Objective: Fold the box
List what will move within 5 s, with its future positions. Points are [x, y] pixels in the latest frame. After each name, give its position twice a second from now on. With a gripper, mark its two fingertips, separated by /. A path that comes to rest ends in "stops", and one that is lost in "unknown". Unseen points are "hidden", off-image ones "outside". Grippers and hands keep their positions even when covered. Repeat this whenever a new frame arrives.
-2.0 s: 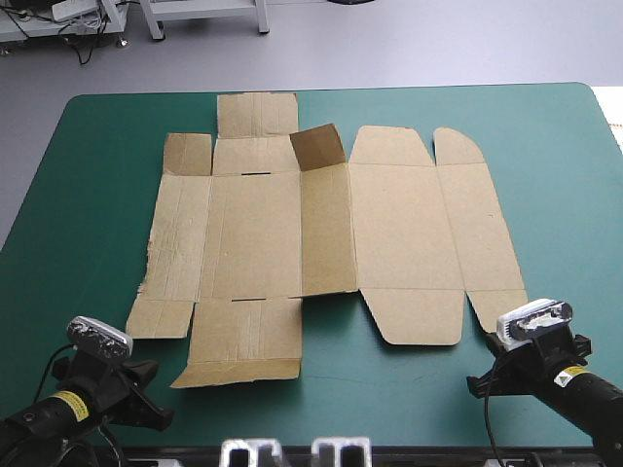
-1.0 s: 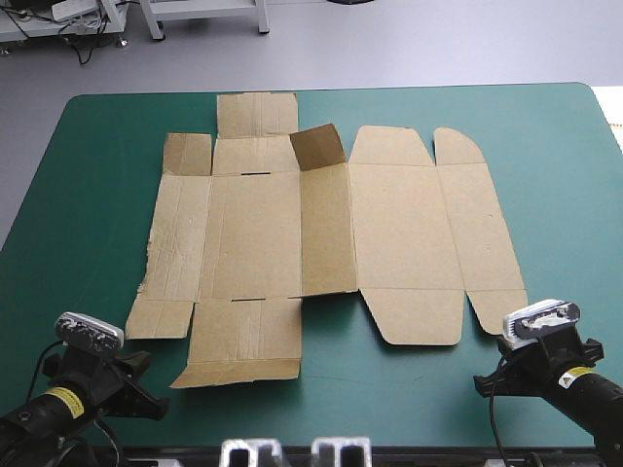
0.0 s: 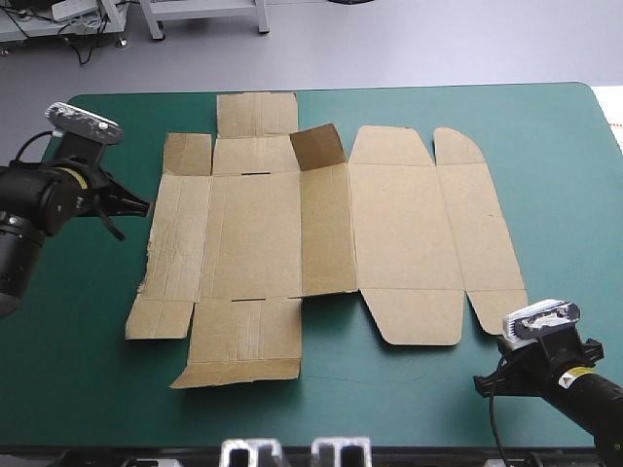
brown cardboard box: [319, 236] [319, 236] [319, 236] [319, 236] [319, 236] [320, 236] [320, 236] [321, 238] [316, 243] [333, 261] [332, 296]
left gripper: [104, 179]/[109, 183] [84, 226]/[85, 232] [111, 235]/[106, 243] [142, 244]/[121, 256] [147, 254]/[128, 266] [159, 259]/[141, 273] [179, 256]/[163, 274] [185, 255]/[182, 260] [190, 215]/[188, 220] [239, 165]/[239, 171] [280, 164]/[282, 171]

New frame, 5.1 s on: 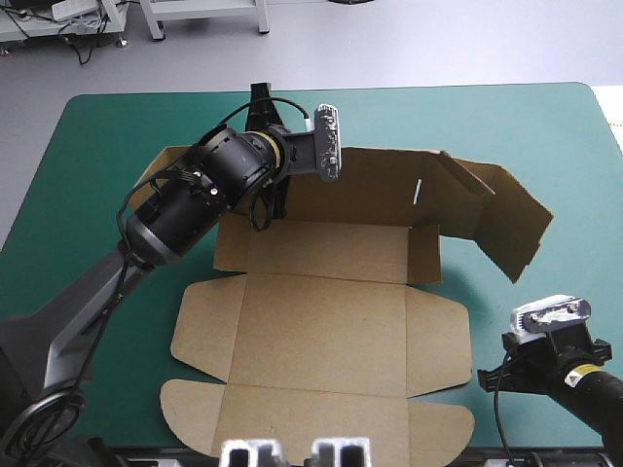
brown cardboard box: [331, 302] [323, 304] [321, 309] [321, 309] [321, 309] [321, 308] [319, 308] [313, 309] stops
left gripper: [285, 165]/[287, 172] [275, 173]/[276, 179] [269, 194]/[270, 200] [269, 194]/[270, 199] [269, 193]/[270, 198] [272, 189]/[273, 195] [276, 183]/[278, 188] [277, 188]/[278, 194] [274, 204]/[275, 209] stops
right gripper: [502, 339]/[508, 334] [530, 301]/[537, 295] [512, 179]/[517, 171] [456, 124]/[458, 119] [446, 148]/[448, 143] [443, 176]/[445, 171] [445, 192]/[446, 187] [447, 226]/[447, 220] [430, 250]/[430, 244] [423, 255]/[423, 250] [418, 260]/[418, 254]

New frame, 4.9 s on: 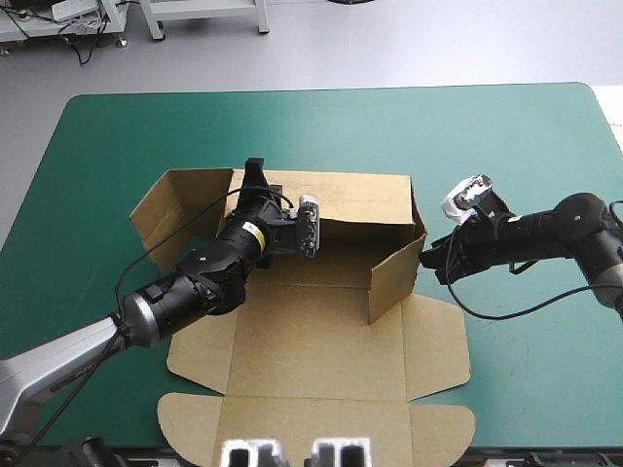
brown cardboard box: [310, 310] [310, 310] [314, 306] [316, 306] [323, 311] [329, 313] [319, 315] [327, 314] [334, 316] [341, 319] [345, 320]
left gripper: [274, 207]/[274, 213] [273, 207]/[274, 213] [272, 204]/[273, 211] [279, 202]/[281, 226] [313, 222]/[312, 258] [336, 225]/[329, 278] [237, 148]/[279, 183] [122, 153]/[171, 165] [118, 163]/[154, 170] [134, 175]/[153, 180] [141, 191]/[149, 194]
right gripper: [420, 260]/[420, 254] [407, 258]/[409, 252] [391, 227]/[414, 218] [394, 220]/[409, 214] [396, 216]/[405, 212] [395, 216]/[404, 212] [391, 220]/[399, 216] [412, 232]/[421, 229] [411, 221]/[426, 219] [405, 207]/[427, 206] [412, 179]/[436, 179]

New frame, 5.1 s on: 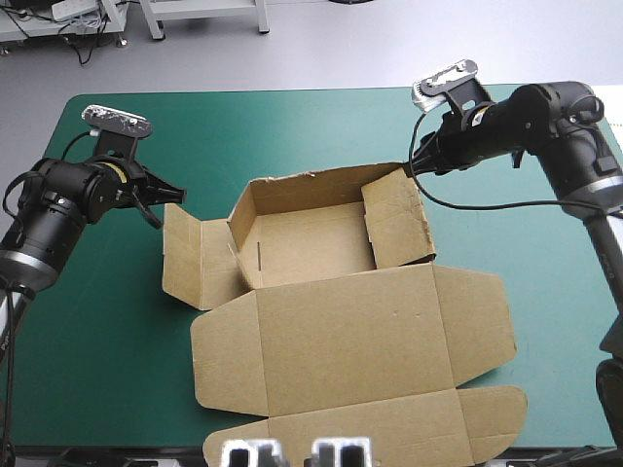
brown cardboard box: [345, 320] [345, 320] [350, 317] [358, 312] [351, 194] [333, 181] [339, 181] [346, 181] [347, 175] [334, 175] [329, 175]
left gripper: [141, 194]/[148, 197] [130, 224]/[136, 227] [123, 213]/[129, 216] [116, 185]/[121, 189] [105, 158]/[108, 164] [123, 147]/[125, 153] [147, 136]/[149, 142] [172, 124]/[174, 130] [174, 122]/[176, 127] [176, 122]/[178, 127] [191, 127]/[194, 134]
right gripper: [415, 172]/[439, 173] [410, 197]/[438, 197] [401, 207]/[422, 205] [401, 207]/[408, 204] [458, 95]/[466, 92] [472, 77]/[480, 74] [467, 76]/[475, 73] [462, 76]/[470, 73] [455, 71]/[463, 68] [435, 72]/[442, 69] [421, 74]/[429, 71]

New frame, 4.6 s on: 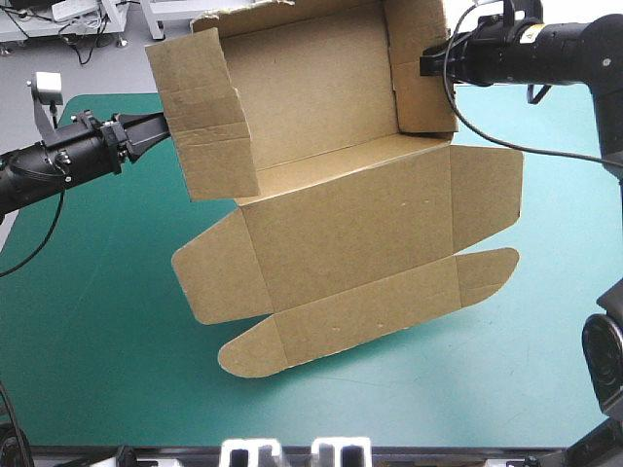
brown cardboard box: [333, 175] [328, 175] [321, 176] [311, 188] [312, 221] [291, 276] [309, 292] [324, 304] stops
left gripper: [176, 122]/[178, 127] [193, 127]/[196, 135] [208, 132]/[211, 142] [212, 135]/[215, 144] [212, 150]/[219, 155] [212, 172]/[220, 173] [231, 194]/[238, 196] [243, 213]/[254, 215] [235, 219]/[261, 225] [219, 195]/[254, 199] [199, 152]/[238, 152]
right gripper: [432, 72]/[440, 69] [419, 74]/[427, 71] [405, 78]/[413, 75] [391, 93]/[399, 90] [398, 121]/[406, 119] [384, 177]/[392, 176] [390, 193]/[398, 192] [394, 206]/[405, 204] [388, 207]/[413, 201] [387, 187]/[415, 181] [389, 154]/[414, 149]

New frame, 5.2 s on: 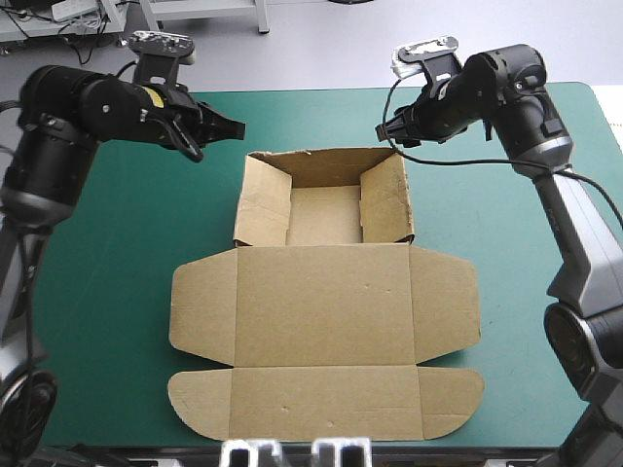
brown cardboard box: [325, 304] [325, 304] [327, 303] [398, 294] [437, 285] [475, 276] [512, 268] stops
left gripper: [180, 141]/[215, 143] [156, 224]/[177, 228] [149, 304]/[157, 309] [148, 310]/[156, 315] [134, 309]/[142, 313] [119, 307]/[128, 311] [106, 306]/[114, 310] [129, 342]/[137, 347] [147, 370]/[154, 376] [153, 378]/[160, 384] [156, 377]/[163, 383]
right gripper: [396, 148]/[417, 145] [395, 202]/[428, 195] [399, 212]/[407, 210] [435, 190]/[443, 187] outside outside outside outside [560, 269]/[581, 260] [539, 340]/[547, 334] [534, 364]/[541, 358]

